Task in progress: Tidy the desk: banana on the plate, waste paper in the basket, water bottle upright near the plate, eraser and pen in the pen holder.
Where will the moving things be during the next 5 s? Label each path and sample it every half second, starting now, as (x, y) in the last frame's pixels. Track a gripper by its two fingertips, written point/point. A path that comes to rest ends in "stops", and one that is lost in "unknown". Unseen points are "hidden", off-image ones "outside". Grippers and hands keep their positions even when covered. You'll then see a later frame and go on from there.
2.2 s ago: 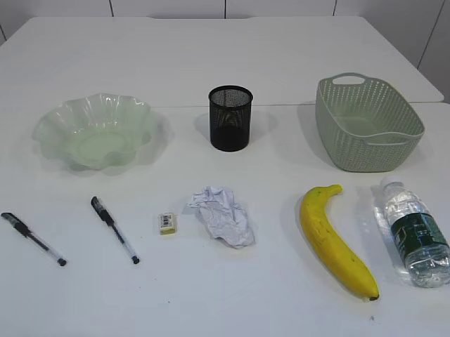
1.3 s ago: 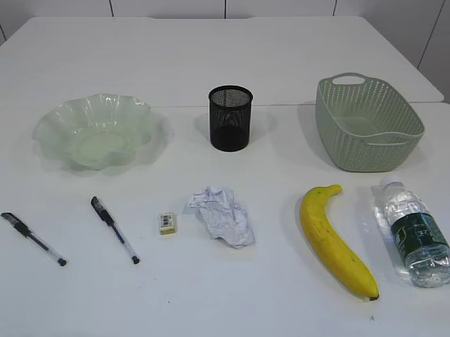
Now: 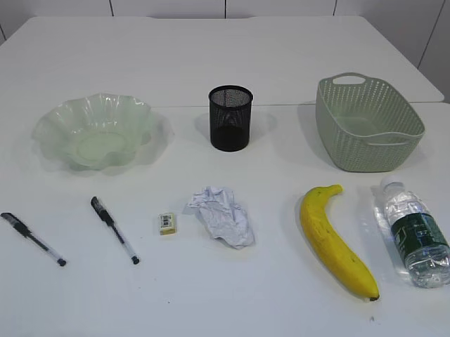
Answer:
yellow banana: (334, 244) (334, 244) (334, 244) (334, 244) (334, 244) (334, 244) (334, 244) (334, 244) (334, 241) (333, 234) (336, 210)
robot's right gripper: outside outside outside (384, 79)/(419, 89) (312, 166)/(341, 167) (303, 193)/(332, 194) (295, 201)/(330, 204) (294, 202)/(329, 207) (299, 208)/(322, 212) (299, 210)/(315, 212) (297, 179)/(313, 182)

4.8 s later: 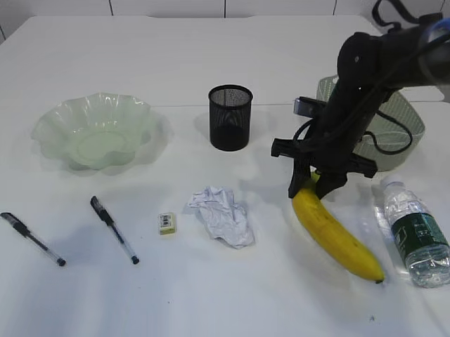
yellow banana: (333, 230) (340, 179) (334, 160) (262, 104) (202, 93) (179, 79) (173, 66) (173, 63) (172, 65) (168, 64) (165, 62)
robot's left gripper: outside outside outside outside (31, 81)/(42, 73) (90, 87)/(89, 94) (165, 100)/(188, 108) (188, 76)/(207, 77) (196, 71)/(205, 73) (196, 74)/(204, 76) (186, 73)/(196, 77)
robot's right gripper: (294, 195)/(310, 198) (296, 141)/(313, 143) (287, 116)/(303, 120) (227, 41)/(238, 53) (161, 35)/(175, 47) outside/(166, 13) outside/(164, 1) outside outside outside/(166, 4) (153, 10)/(184, 36)

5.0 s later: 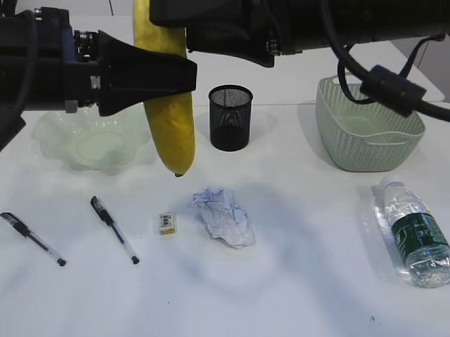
yellow banana: (165, 62) (127, 59) (70, 59) (78, 57) (89, 74) (94, 90) (91, 104) (88, 118) (91, 113) (94, 112) (107, 133)
robot's left gripper: (186, 73)/(196, 77) (146, 64)/(158, 67) (66, 54)/(84, 56) (93, 51)/(109, 56) (94, 69)/(109, 78) (104, 94)/(114, 107) (94, 101)/(100, 115) (97, 115)/(102, 129) (98, 102)/(104, 118) (98, 99)/(106, 120) (96, 92)/(107, 117)
robot's right gripper: (153, 10)/(184, 36) (211, 120)/(242, 123) (275, 175)/(309, 168) (284, 193)/(317, 185) (287, 196)/(320, 188) (288, 196)/(321, 188) (288, 194)/(321, 185) (289, 192)/(322, 182) stops

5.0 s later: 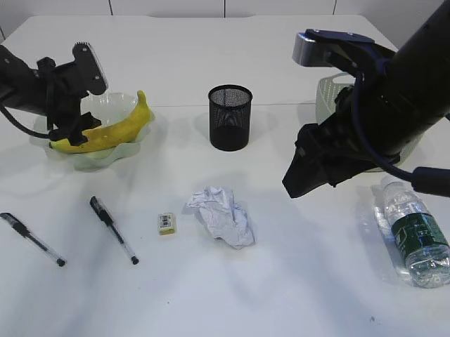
robot's left gripper: (96, 92)/(107, 117) (91, 61)/(106, 84) (84, 86)/(91, 109) (3, 117)/(25, 133) (2, 138)/(29, 146) outside outside outside stops
robot's right gripper: (291, 191)/(323, 181) (291, 190)/(323, 180) (291, 190)/(323, 180) (290, 190)/(323, 179) (296, 201)/(329, 192) (299, 201)/(333, 192) (240, 179)/(272, 166) (218, 202)/(248, 188) (209, 206)/(239, 192) (206, 215)/(236, 201) (220, 215)/(227, 212)

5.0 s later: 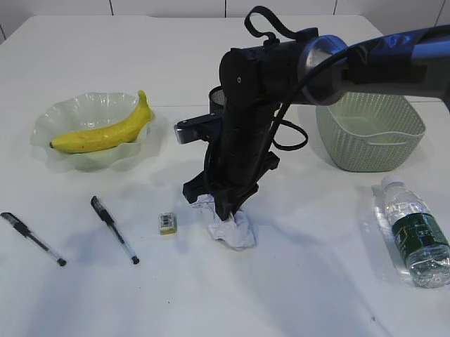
crumpled white paper: (225, 220) (217, 193) (271, 124) (353, 85) (367, 81) (353, 123) (351, 129) stops
robot's right gripper: (221, 215)/(226, 213) (216, 189)/(216, 189) (276, 120)/(276, 120) (359, 80)/(359, 80) (370, 75)/(376, 75) (361, 70)/(384, 71) (369, 65)/(395, 66) (394, 129)/(424, 125) (394, 161)/(435, 153) (391, 183)/(436, 179) (384, 195)/(426, 192)

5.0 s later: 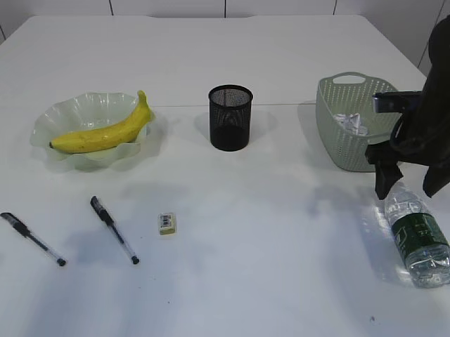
water bottle with green label: (416, 232) (416, 232) (416, 232) (415, 233) (415, 233) (425, 226) (435, 210) (406, 174) (340, 118) (287, 103) (255, 92)
robot's left gripper: outside outside outside outside outside outside outside outside outside/(1, 191) outside/(3, 184) (2, 149)/(32, 150)
robot's right gripper: (384, 195)/(426, 192) (395, 200)/(434, 198) (387, 211)/(424, 211) (385, 214)/(420, 214) (390, 215)/(414, 214) (400, 190)/(425, 190) (422, 188)/(448, 188) (392, 150)/(413, 146) (325, 99)/(336, 91) (270, 77)/(281, 61) (243, 75)/(254, 62)

